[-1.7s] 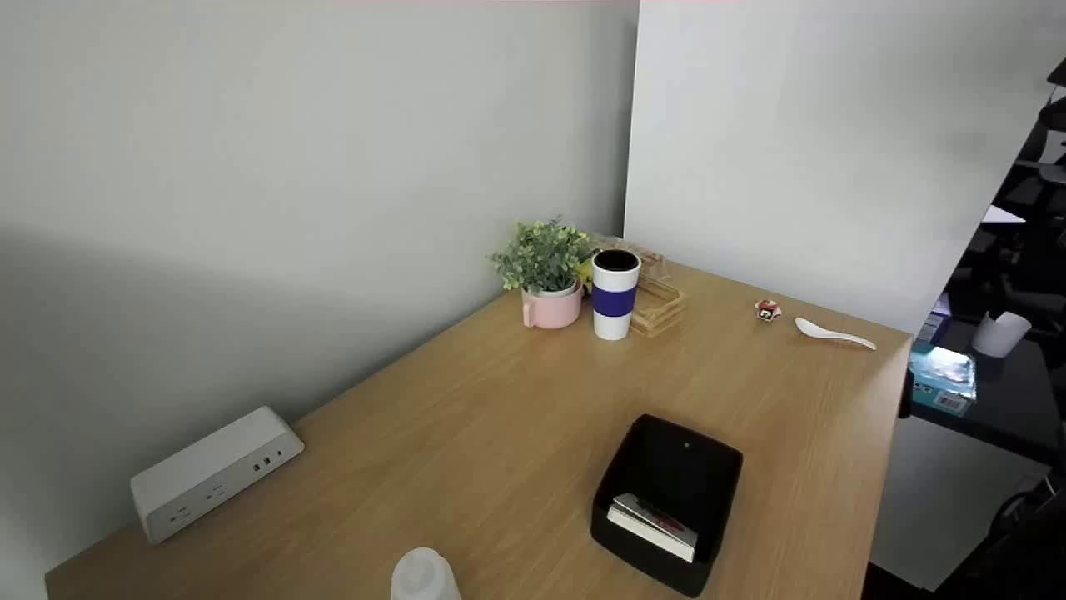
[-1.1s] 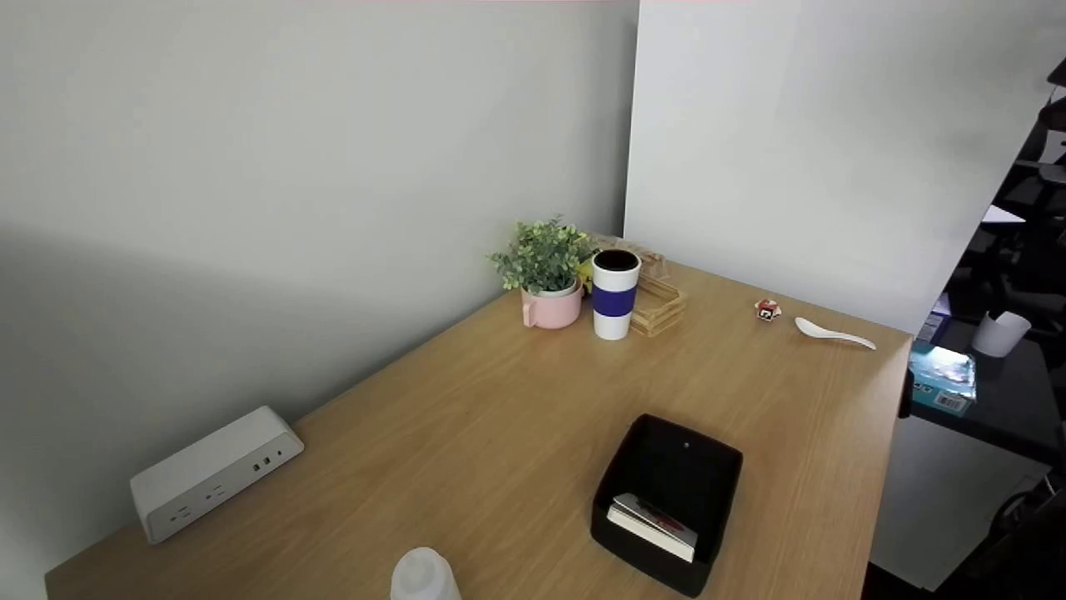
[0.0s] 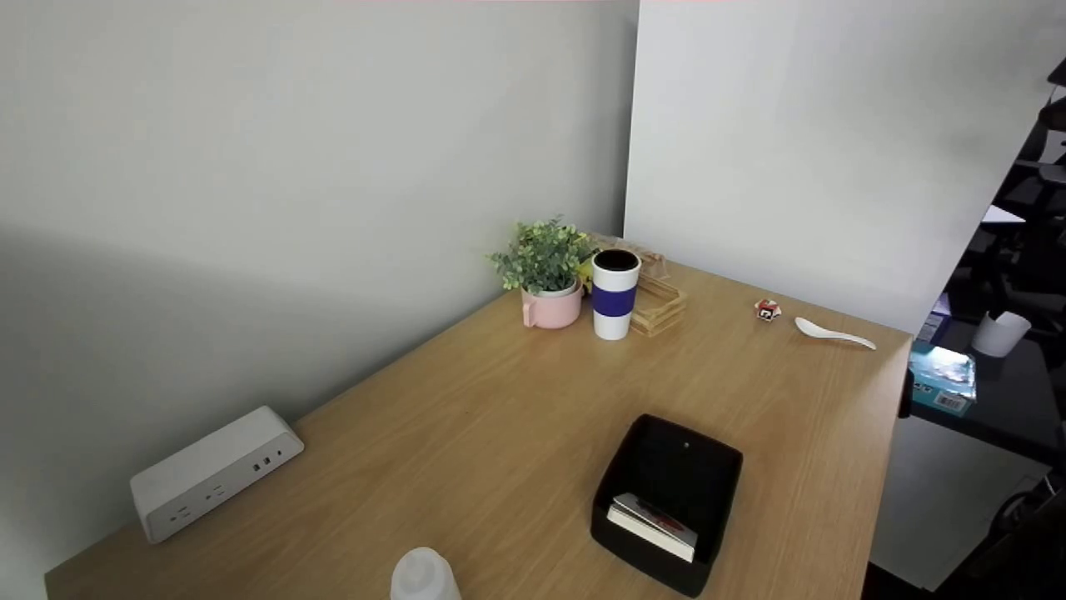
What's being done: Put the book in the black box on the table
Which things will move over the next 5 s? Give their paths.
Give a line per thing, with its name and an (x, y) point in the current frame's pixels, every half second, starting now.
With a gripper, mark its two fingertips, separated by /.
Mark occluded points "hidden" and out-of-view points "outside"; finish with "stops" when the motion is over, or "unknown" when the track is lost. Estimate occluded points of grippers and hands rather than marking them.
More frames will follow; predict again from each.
gripper: outside/(1064, 81) outside/(1064, 81) outside/(1064, 81) outside/(1064, 82) (1045, 97)/outside (1018, 124)/outside (1011, 127)/outside (932, 188)/(1049, 201) (880, 232)/(984, 245) (882, 228)/(987, 241) (864, 282)/(954, 309)

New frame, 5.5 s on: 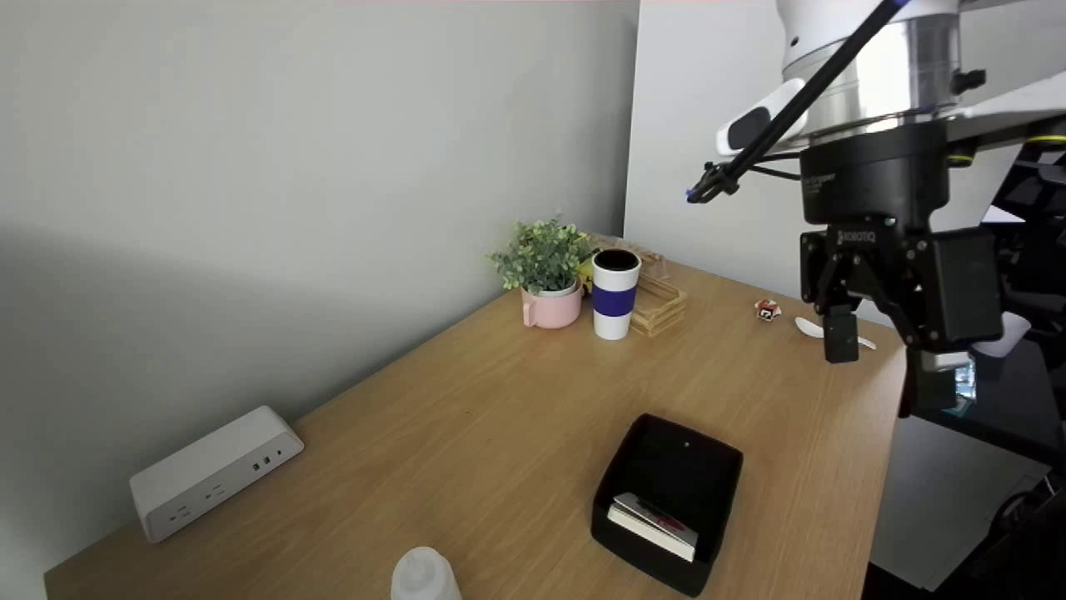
gripper: (839, 360)/(922, 401) (825, 361)/(900, 399) (765, 409)/(810, 449) (710, 457)/(717, 508) (704, 456)/(701, 507) (689, 459)/(651, 514) (704, 478)/(657, 538) (701, 477)/(655, 536) (693, 471)/(650, 532) (687, 481)/(654, 556) (695, 463)/(670, 540)

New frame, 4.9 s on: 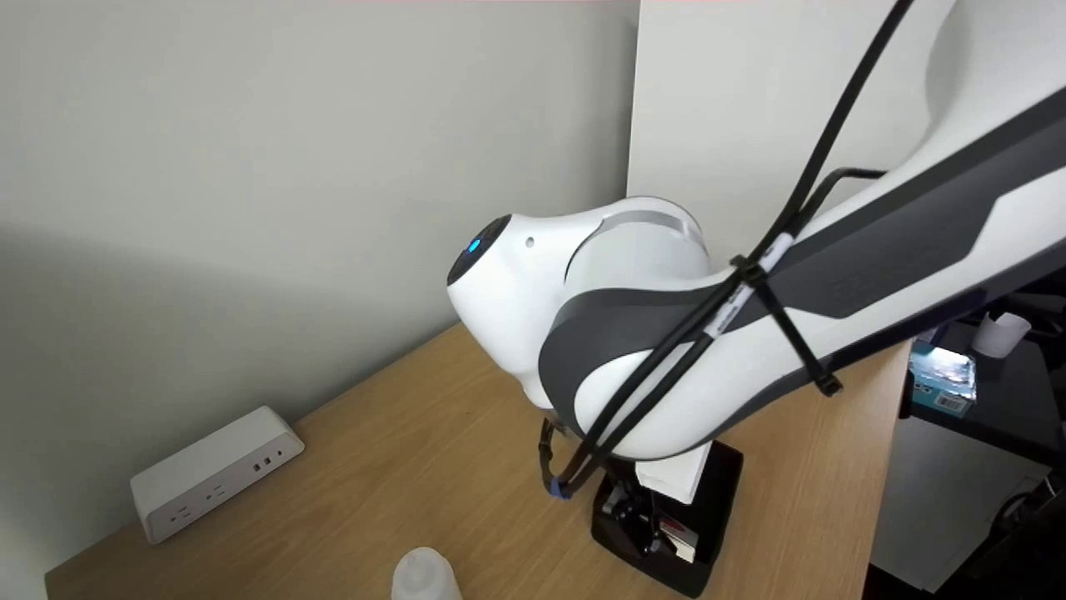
gripper: (693, 468)/(667, 545) (697, 459)/(674, 535) (689, 461)/(667, 538) (663, 472)/(648, 554) (665, 496)/(658, 578) (667, 516)/(662, 573) (663, 529)/(659, 551) (661, 528)/(657, 546) (661, 512)/(651, 558) (658, 498)/(641, 581) (653, 501)/(629, 586)

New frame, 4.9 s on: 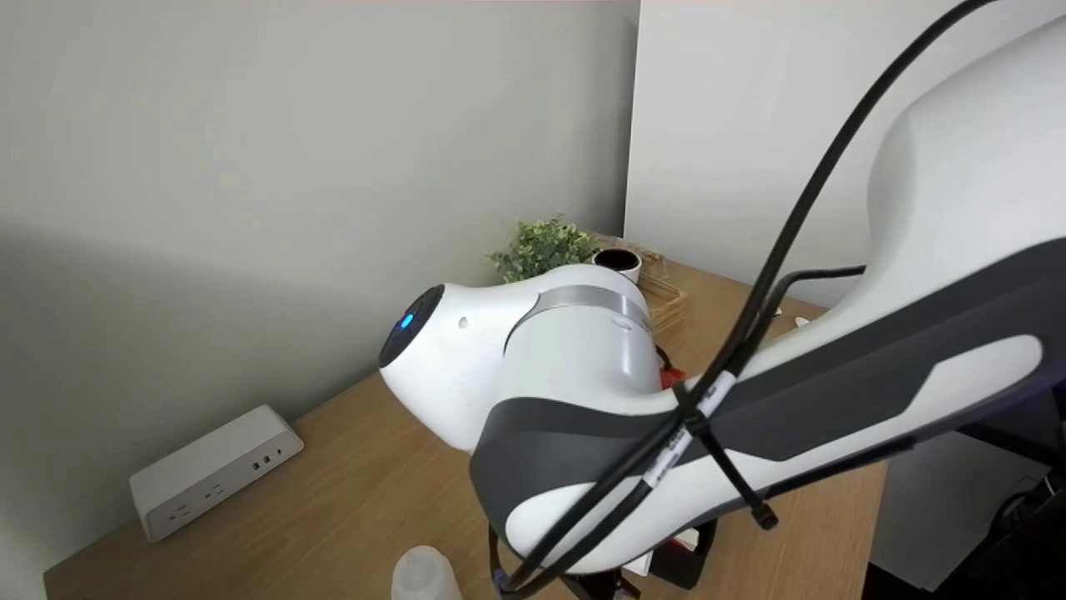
small white and red book: (655, 532) (655, 532) (654, 532) (651, 533) (651, 534) (660, 536) (685, 534) (720, 528) (734, 525) (729, 507) (719, 471)
gripper: (653, 503)/(631, 589) (649, 487)/(620, 568) (648, 504)/(633, 545) (644, 517)/(640, 528) (643, 515)/(638, 527) (648, 513)/(642, 525) (672, 509)/(665, 521) (713, 491)/(705, 504) (719, 494)/(712, 507) (716, 478)/(707, 489) (710, 415)/(699, 423)

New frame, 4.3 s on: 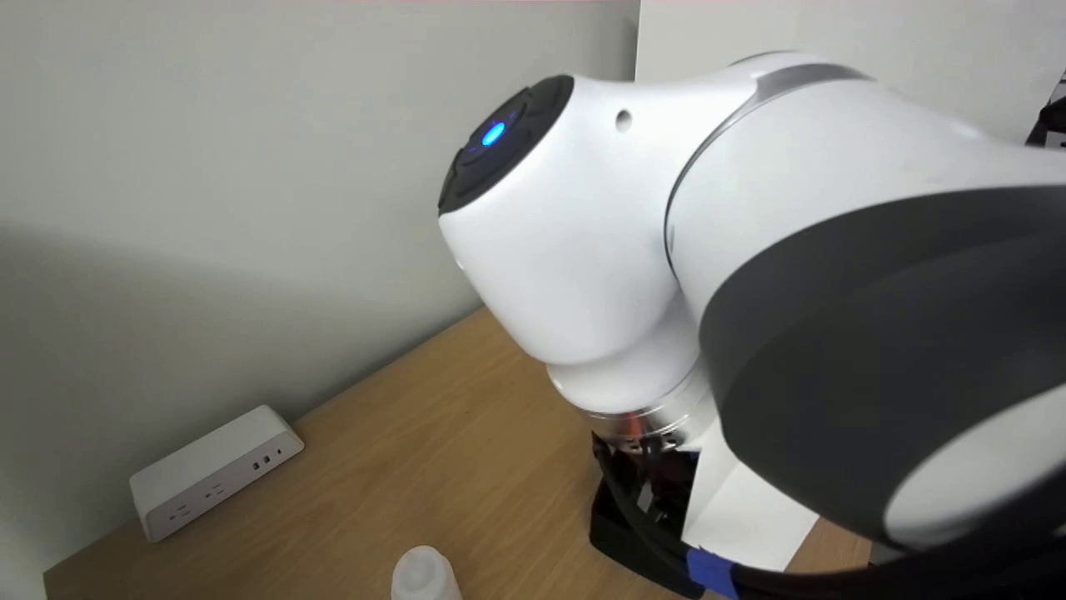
small white and red book: (733, 523) (724, 488) (714, 452) (708, 424) (708, 410) (709, 391) (713, 387) (744, 398) (786, 377) (760, 379) (749, 387)
gripper: (719, 491)/(710, 504) (714, 446)/(704, 456) (709, 400)/(698, 406) (707, 410)/(696, 415) (706, 407)/(695, 411) (709, 370)/(697, 373) (709, 370)/(698, 370) (742, 381)/(731, 384) (793, 361)/(784, 367) (760, 364)/(756, 373) (746, 366)/(744, 374)

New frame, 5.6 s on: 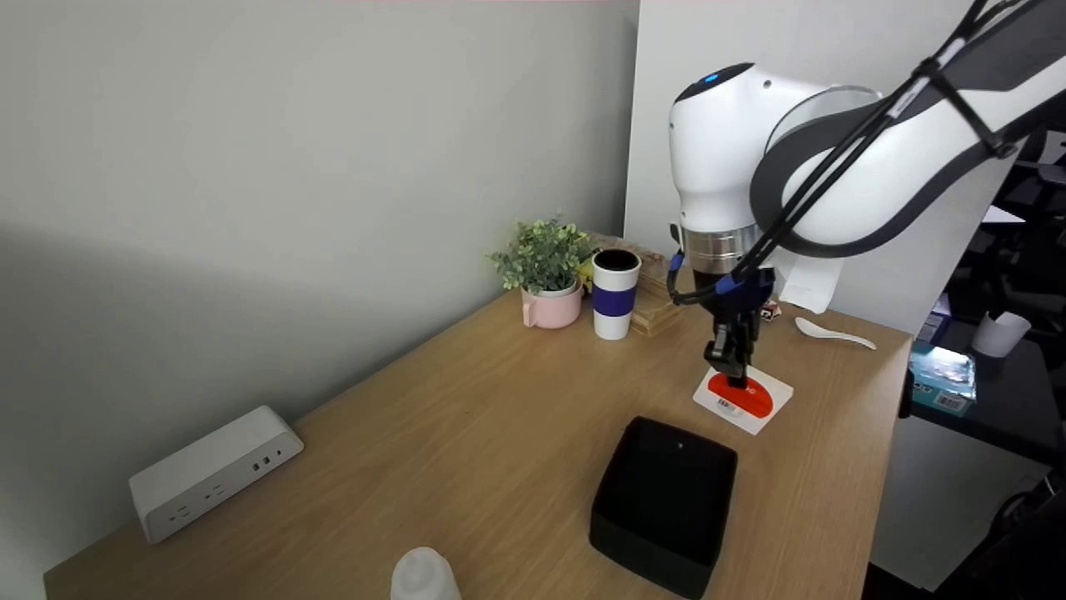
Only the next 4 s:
small white and red book: (743, 397) (725, 420) (725, 420) (730, 407) (730, 406) (720, 420) (713, 430) stops
gripper: (741, 378)/(738, 385) (723, 401)/(720, 408) (722, 402)/(718, 408) (729, 388)/(724, 393) (729, 388)/(724, 393) (732, 383)/(714, 403) (731, 368)/(693, 405) (749, 341)/(691, 376) (759, 339)/(699, 373)

